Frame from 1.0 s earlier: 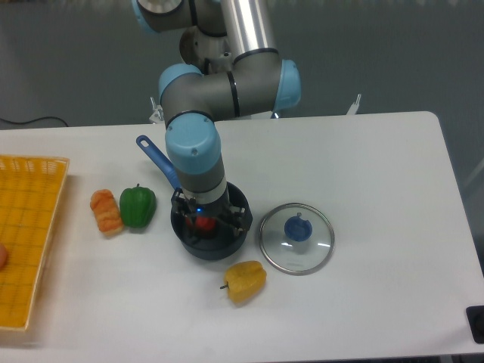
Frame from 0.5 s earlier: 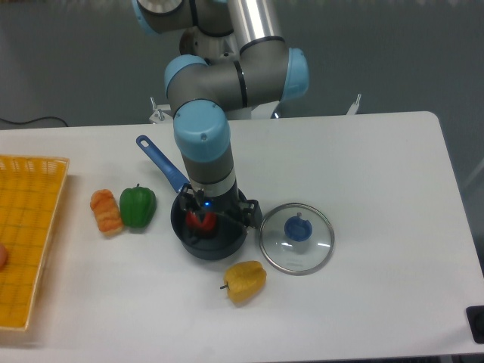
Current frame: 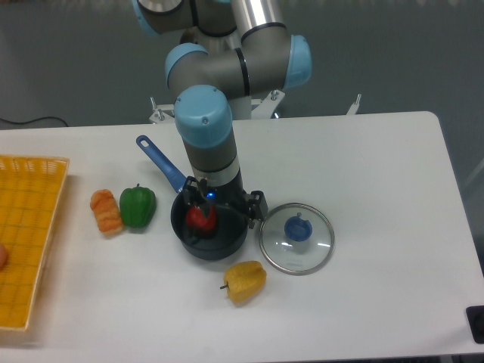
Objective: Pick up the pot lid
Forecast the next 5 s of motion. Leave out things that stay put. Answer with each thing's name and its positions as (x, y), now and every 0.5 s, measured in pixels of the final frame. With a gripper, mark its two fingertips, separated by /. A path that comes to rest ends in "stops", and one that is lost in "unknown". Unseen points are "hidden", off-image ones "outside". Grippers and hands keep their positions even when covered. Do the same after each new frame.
gripper: (251, 224)/(209, 214) (258, 221)/(215, 212) (278, 218)/(234, 214) (308, 219)/(266, 211) (316, 225)/(279, 208) (317, 231)/(282, 211) (316, 236)/(282, 217) (316, 236)/(282, 217) (315, 237)/(281, 218) (312, 237)/(279, 218) (308, 235)/(281, 220)

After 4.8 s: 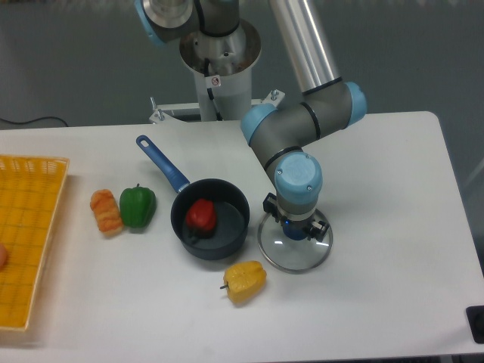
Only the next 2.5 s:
glass pot lid with blue knob: (295, 238) (294, 238) (296, 236) (296, 232) (295, 227) (294, 224)
gripper: (310, 236)/(279, 218) (308, 235)/(282, 221) (309, 235)/(287, 222) (310, 230)/(289, 218) (308, 221)/(286, 209) (306, 218)/(284, 206)

